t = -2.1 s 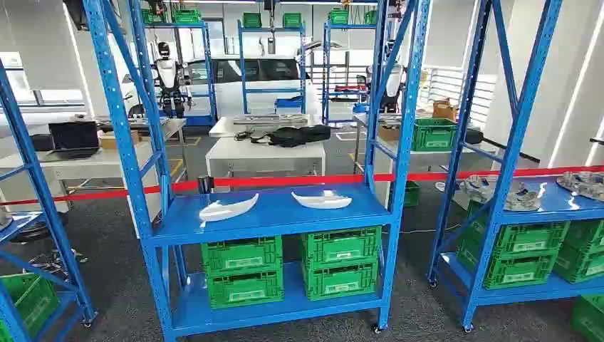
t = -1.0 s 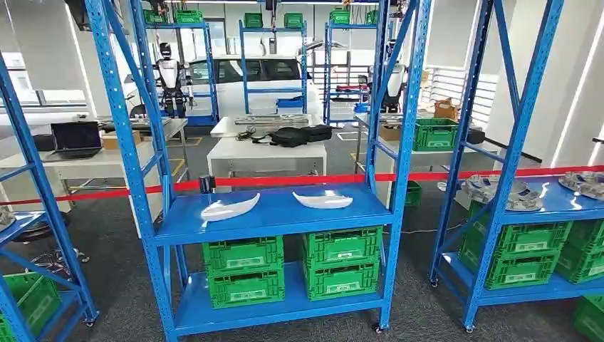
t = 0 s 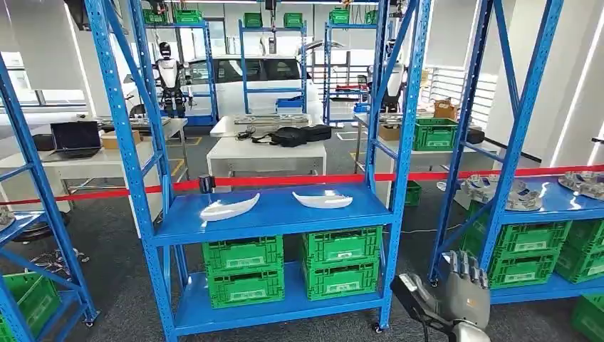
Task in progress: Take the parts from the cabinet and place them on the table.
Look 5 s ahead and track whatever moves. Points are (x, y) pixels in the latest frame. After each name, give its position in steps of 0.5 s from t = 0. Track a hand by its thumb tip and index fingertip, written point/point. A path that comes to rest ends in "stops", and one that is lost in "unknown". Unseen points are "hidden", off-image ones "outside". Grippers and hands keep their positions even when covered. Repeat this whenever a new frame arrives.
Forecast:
white curved plastic part: (324, 200) (323, 200) (323, 200) (323, 200) (323, 200) (324, 203) (309, 209) (297, 219) (294, 237) stops
right robot hand: (400, 277)/(452, 252) (378, 287)/(428, 257) (356, 298)/(404, 262) (347, 315)/(391, 277) (346, 335)/(384, 300) (343, 341)/(376, 304) (342, 341)/(375, 308) (342, 341)/(375, 312) (345, 341)/(378, 318) (346, 341)/(379, 318) (341, 341)/(374, 316)

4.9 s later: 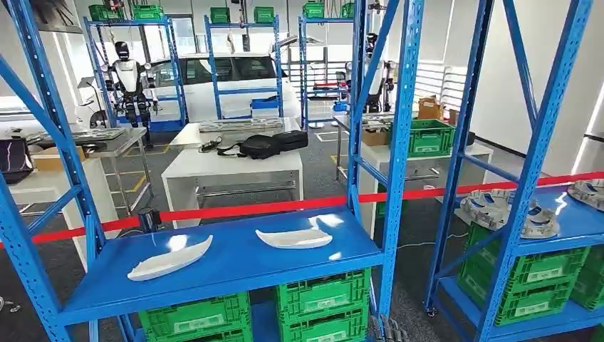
white curved plastic part: (294, 238) (296, 239) (290, 245) (293, 264) (291, 284) (283, 306) (279, 324) (285, 341) (292, 341) stops
right robot hand: (344, 341)/(377, 317) (322, 341)/(354, 309) (286, 341)/(317, 298) (283, 341)/(310, 303) (280, 341)/(305, 306) (278, 341)/(302, 308) (281, 341)/(306, 310) (279, 341)/(303, 314) (282, 341)/(305, 317) (283, 341)/(307, 324) (285, 341)/(309, 331)

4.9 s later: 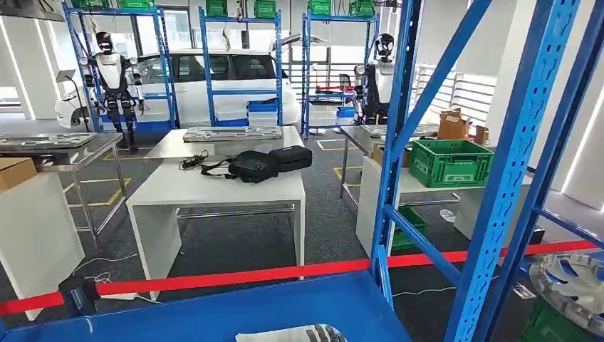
white curved plastic part: (291, 341) (291, 341) (291, 341) (293, 341) (291, 341) (289, 341) (291, 341) (282, 341) (294, 339) (299, 338) (303, 338)

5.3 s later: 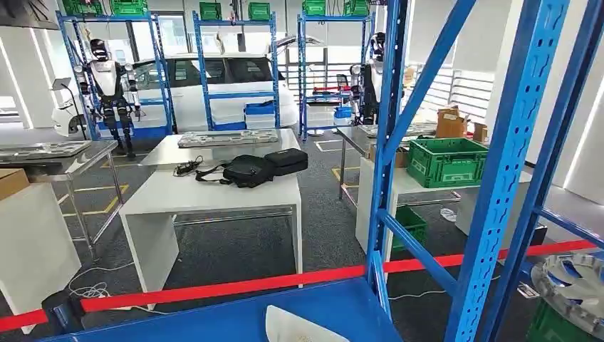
white curved plastic part: (308, 337) (320, 332) (334, 332) (345, 333) (349, 335) (352, 338) (357, 335) stops
right robot hand: outside outside outside (314, 327)/(346, 310) (314, 325)/(347, 309) (315, 323)/(347, 308) (325, 336)/(350, 329) outside outside (334, 341)/(361, 330) outside

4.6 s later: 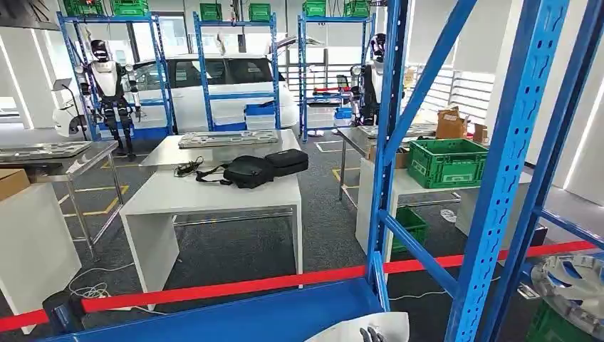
right robot hand: (334, 341)/(361, 330) outside outside outside outside outside (337, 341)/(365, 340) (343, 336)/(375, 318) (348, 336)/(379, 310) (353, 341)/(383, 321) (372, 341)/(408, 331)

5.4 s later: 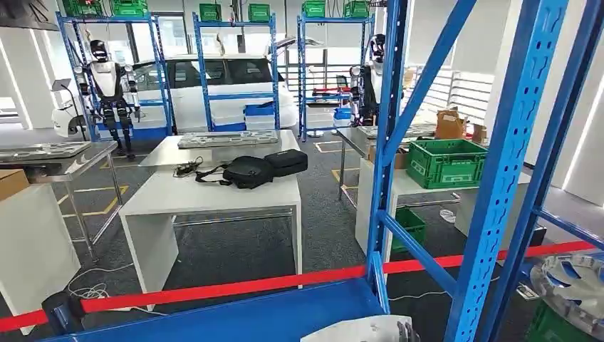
right robot hand: (363, 341)/(399, 323) (336, 341)/(367, 329) (309, 341)/(334, 334) (298, 341)/(321, 335) (298, 341)/(322, 334) (298, 341)/(322, 334) (299, 341)/(322, 335) (302, 341)/(325, 337) (307, 341)/(331, 338) (315, 341)/(341, 337) (325, 341)/(352, 341)

